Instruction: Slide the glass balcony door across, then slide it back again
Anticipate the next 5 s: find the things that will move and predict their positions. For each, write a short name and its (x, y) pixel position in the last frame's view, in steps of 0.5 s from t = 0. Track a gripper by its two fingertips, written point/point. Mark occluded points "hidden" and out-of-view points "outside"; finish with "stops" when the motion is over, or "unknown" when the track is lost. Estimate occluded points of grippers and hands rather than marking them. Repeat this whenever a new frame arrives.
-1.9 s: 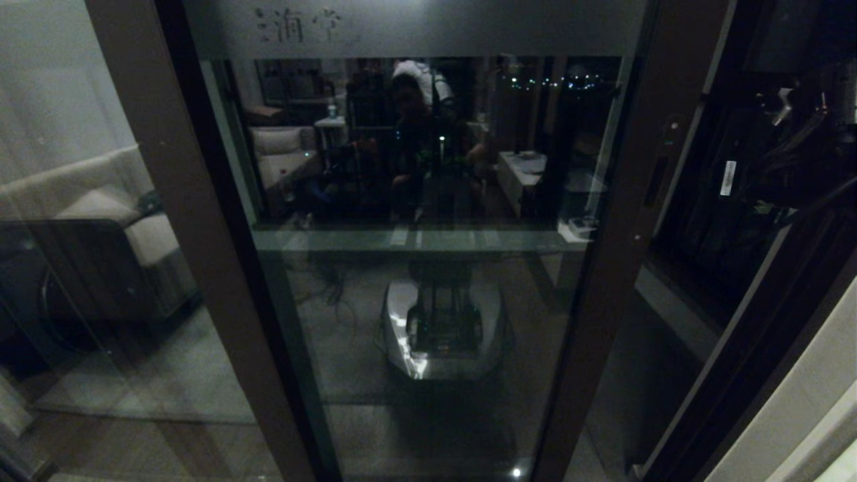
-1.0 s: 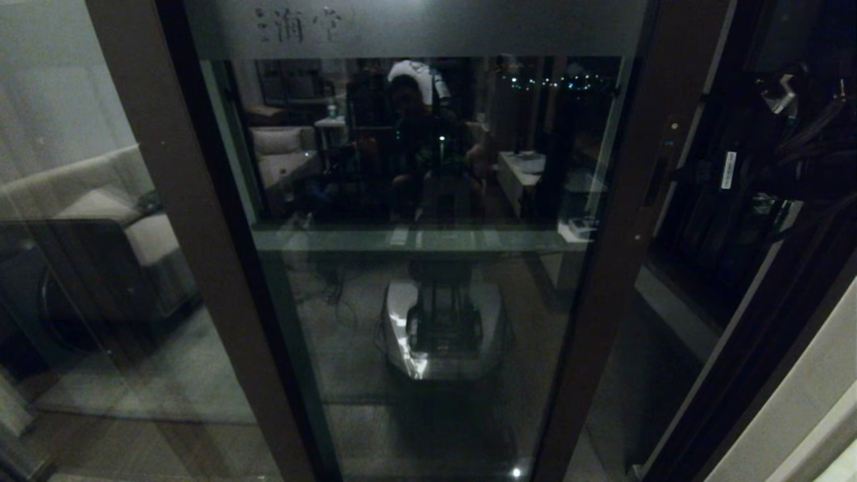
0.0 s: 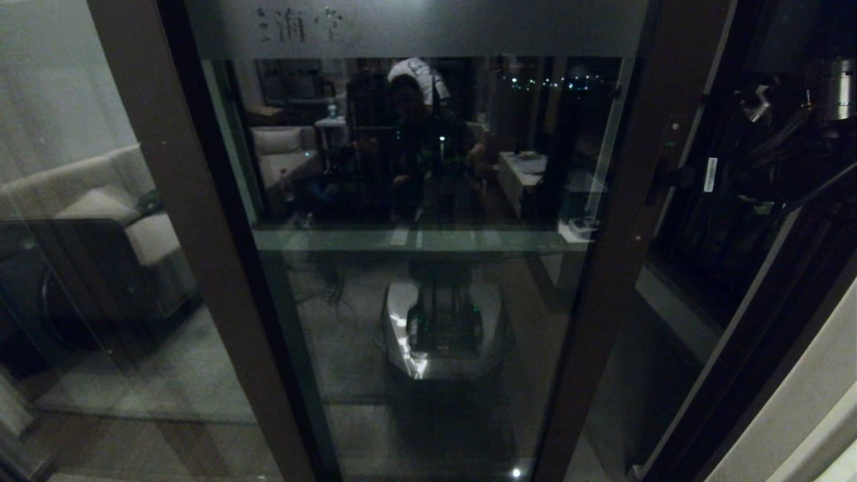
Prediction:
sliding glass door: (348, 230) (351, 230) (361, 230) (376, 230) (391, 230) (400, 230) (403, 230) stops
robot's right gripper: (687, 172)/(689, 172) (699, 171)/(701, 171) (711, 171)/(713, 171) (730, 171)/(733, 171) (755, 166)/(757, 166) (763, 172)/(766, 172) (770, 176)/(772, 176) (763, 170)/(765, 170) (750, 173)/(753, 174) (752, 174)/(754, 174) (766, 177)/(768, 178)

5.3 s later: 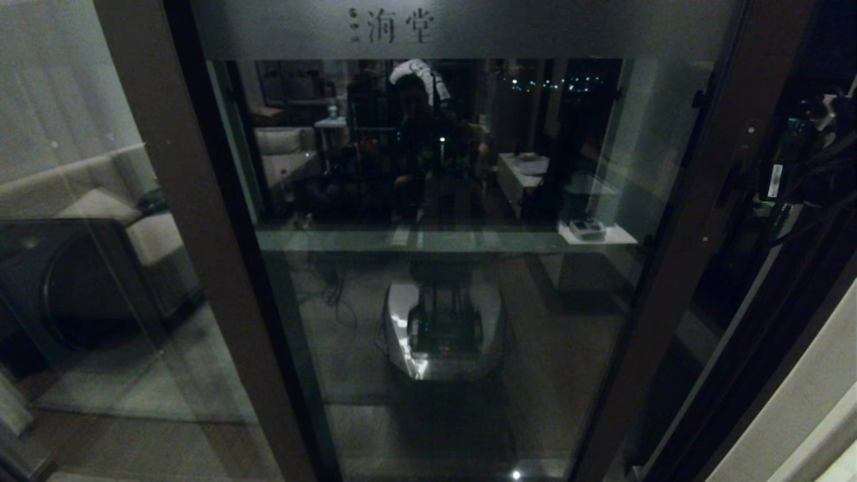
sliding glass door: (410, 230) (426, 230) (443, 230) (450, 232) (457, 232) (466, 232) (474, 231) (483, 230) stops
robot's right gripper: (773, 178)/(775, 179) (782, 182)/(784, 182) (795, 179)/(797, 179) (802, 180)/(805, 180) (810, 182)/(813, 182) (812, 183)/(815, 183) (815, 185)/(818, 185) (827, 185)/(830, 185) (836, 186)/(839, 186) (855, 184)/outside outside

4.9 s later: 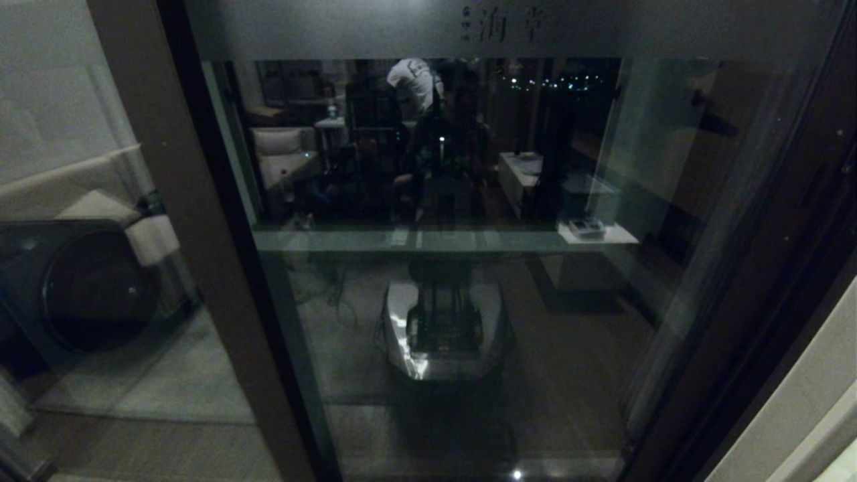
robot's right gripper: outside (856, 145)/outside (839, 164)/(842, 164) (822, 175)/(825, 176) (807, 178)/(809, 178) (793, 179)/(796, 180) (789, 181)/(791, 181) (794, 178)/(797, 178) (787, 180)/(790, 180) (781, 180)/(783, 180) (778, 182)/(781, 182)

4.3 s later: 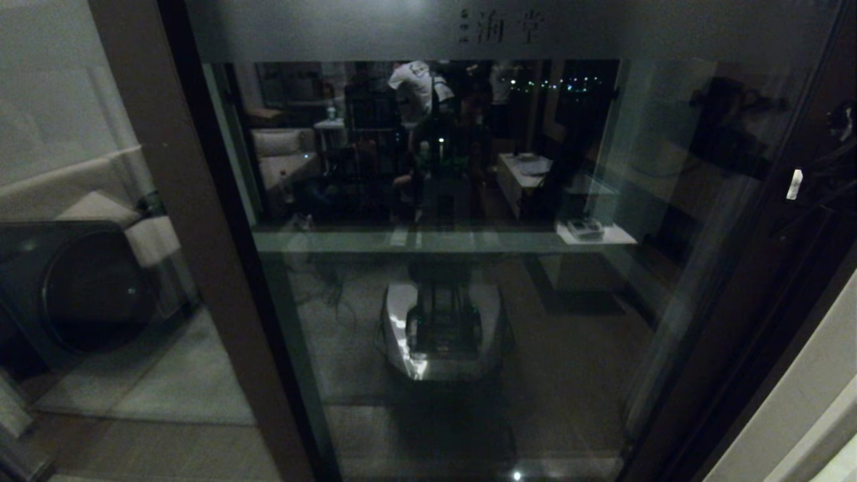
sliding glass door: (486, 230) (486, 230) (486, 230) (487, 231) (487, 233) (492, 233) (497, 233) (501, 233) (504, 233) stops
robot's right gripper: (783, 182)/(786, 183) (778, 181)/(781, 182) (777, 182)/(780, 183) (780, 182)/(782, 182) (779, 184)/(782, 185) (781, 185)/(783, 185) (780, 186)/(783, 187) (784, 188)/(787, 188) (785, 188)/(788, 188) (789, 188)/(791, 188) (812, 188)/(815, 188)

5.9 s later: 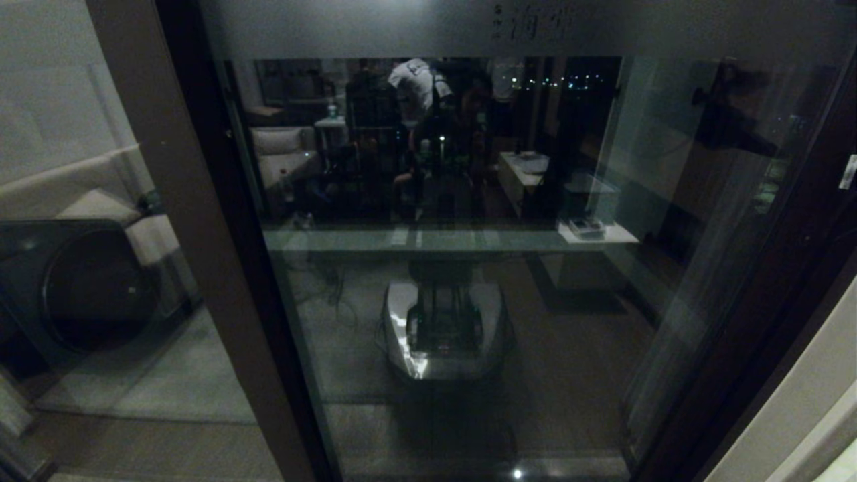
robot's right gripper: (835, 164)/(838, 164) (842, 161)/(845, 161) (824, 171)/(826, 171) (815, 174)/(817, 174) (805, 177)/(807, 177) (791, 179)/(793, 180) (787, 180)/(789, 180) (774, 184)/(775, 184) (766, 185)/(768, 185) (768, 183)/(770, 183) (761, 175)/(763, 175)

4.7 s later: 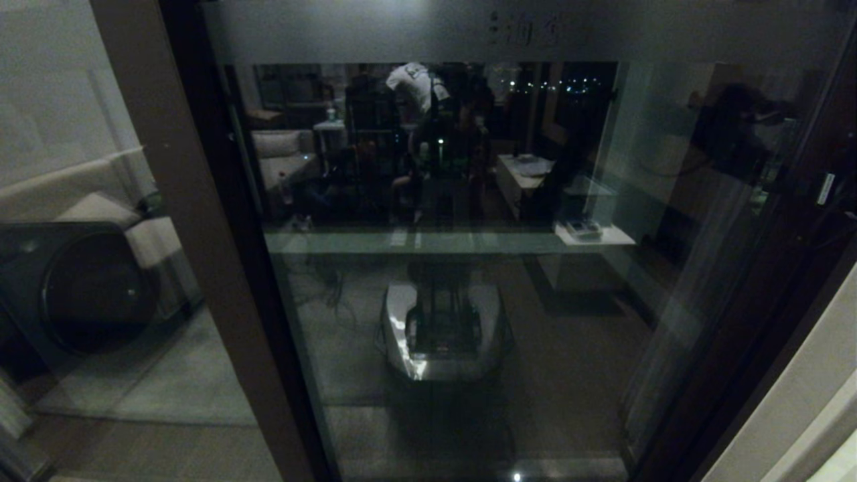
robot's right gripper: (767, 182)/(769, 183) (757, 176)/(759, 177) (759, 176)/(761, 176) (770, 174)/(772, 175) (787, 172)/(789, 173) (819, 172)/(822, 172) (830, 160)/(833, 160) (830, 157)/(832, 157) (806, 166)/(808, 166) (799, 166)/(801, 166) (797, 168)/(798, 168)

